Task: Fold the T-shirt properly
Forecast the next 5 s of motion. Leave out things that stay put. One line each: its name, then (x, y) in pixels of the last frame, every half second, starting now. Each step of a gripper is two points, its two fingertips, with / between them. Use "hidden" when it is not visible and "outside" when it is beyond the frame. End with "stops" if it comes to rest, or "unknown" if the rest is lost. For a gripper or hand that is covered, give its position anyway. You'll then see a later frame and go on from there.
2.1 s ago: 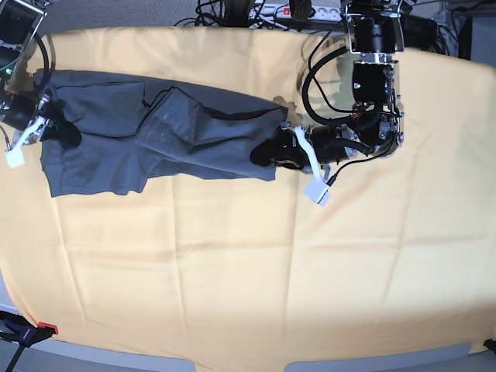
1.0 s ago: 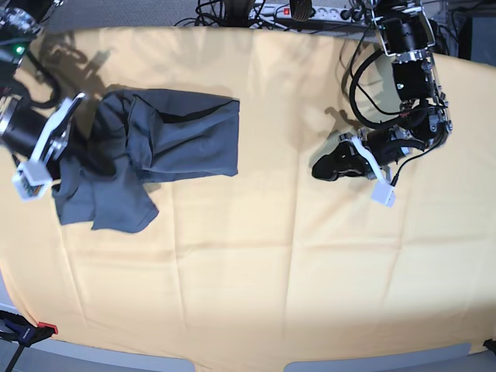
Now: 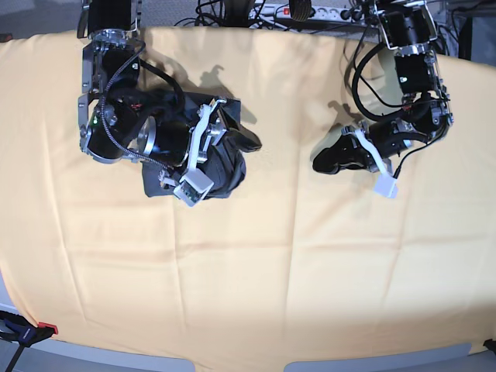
dark grey T-shirt: (192, 146) (209, 137) (209, 137) (208, 137) (205, 134) (205, 134) (205, 134) (205, 134) (205, 134) (209, 136) (212, 138)
robot's left gripper: (319, 169)/(316, 168) (320, 171)/(317, 170) (331, 174)/(328, 173) (330, 186)/(328, 184) (253, 122)/(253, 121) (219, 58)/(219, 58) (232, 65)/(232, 65) (242, 102)/(242, 101) (230, 35)/(230, 35) (226, 62)/(226, 62) (227, 88)/(227, 88)
robot's right gripper: (259, 149)/(238, 176) (222, 151)/(197, 196) (185, 127)/(184, 129) (195, 115)/(194, 117) (160, 203)/(159, 204) (171, 207)/(170, 208) (158, 189)/(157, 190) (151, 165)/(150, 166) (137, 203)/(136, 204) (165, 195)/(164, 196) (158, 166)/(157, 167)

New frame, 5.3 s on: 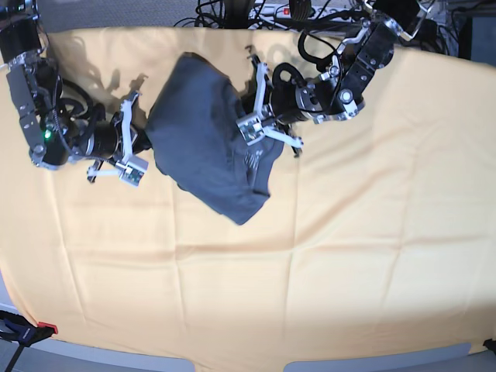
dark grey T-shirt: (214, 139) (211, 163) (209, 157) (211, 155) (211, 155) (213, 151) stops
robot's left gripper: (244, 123)/(243, 123) (284, 200)/(283, 200) (315, 235)/(314, 234) (260, 157)/(260, 156) (302, 211)/(301, 211) (346, 237)/(345, 236) (352, 239)/(352, 238) (321, 199)/(321, 198) (381, 144)/(380, 144) outside outside
robot's right gripper: (159, 138)/(158, 139) (133, 110)/(132, 111) (132, 150)/(131, 151) (174, 123)/(173, 124) (142, 129)/(141, 130) (176, 100)/(175, 101) (180, 78)/(179, 79) (140, 124)/(139, 125) (57, 93)/(56, 94) outside outside

